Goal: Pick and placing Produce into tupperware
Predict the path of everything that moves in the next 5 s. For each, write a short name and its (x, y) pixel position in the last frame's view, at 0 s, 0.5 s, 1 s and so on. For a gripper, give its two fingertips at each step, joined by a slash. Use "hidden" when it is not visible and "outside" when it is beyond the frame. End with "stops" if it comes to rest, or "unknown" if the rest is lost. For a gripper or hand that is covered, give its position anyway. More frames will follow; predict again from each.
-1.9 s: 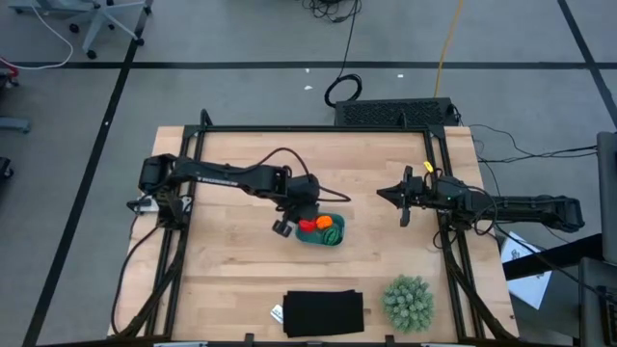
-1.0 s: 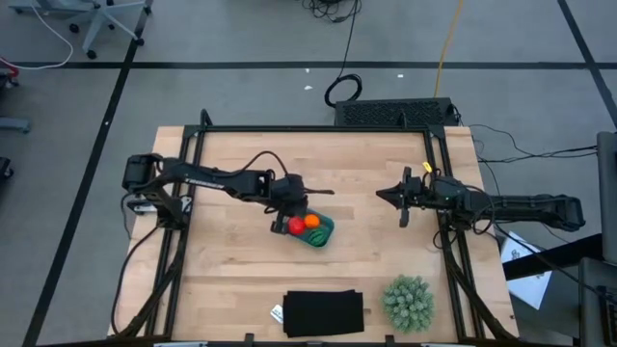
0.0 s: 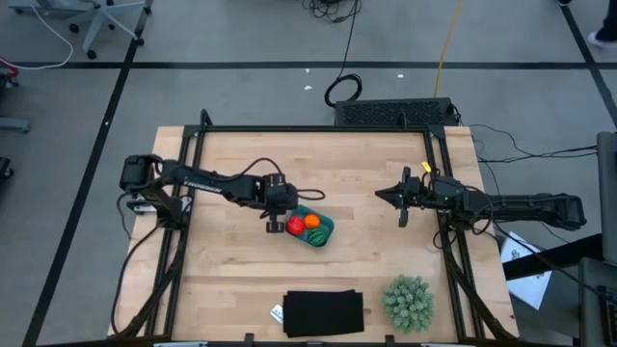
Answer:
teal tupperware container: (309, 226) (316, 232) (320, 236) stops
red toy fruit: (296, 226) (301, 233) (305, 239) (307, 240) stops
toy orange: (311, 221) (316, 226) (319, 230) stops
green toy watermelon: (316, 236) (323, 240) (328, 243) stops
robot's left gripper: (287, 205)/(287, 205) (290, 221)/(290, 221) (295, 232)/(295, 232) (292, 226)/(292, 226) (295, 228)/(295, 228) (296, 233)/(296, 233) (292, 231)/(292, 231) (288, 204)/(288, 204) (266, 183)/(266, 183) (262, 179)/(262, 179) (249, 184)/(249, 184)

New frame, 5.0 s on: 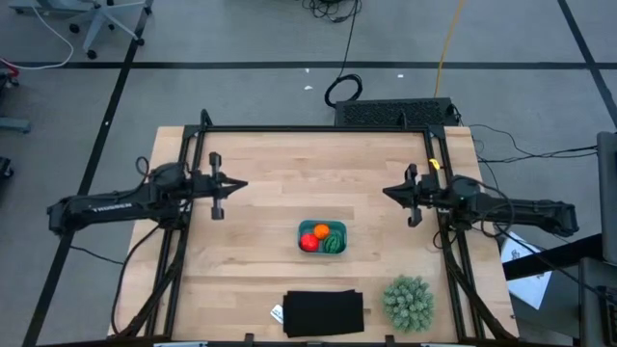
robot's left gripper: (249, 184)/(249, 184) (245, 192)/(245, 192) (246, 193)/(246, 193) (242, 192)/(242, 192) (239, 197)/(239, 197) stops

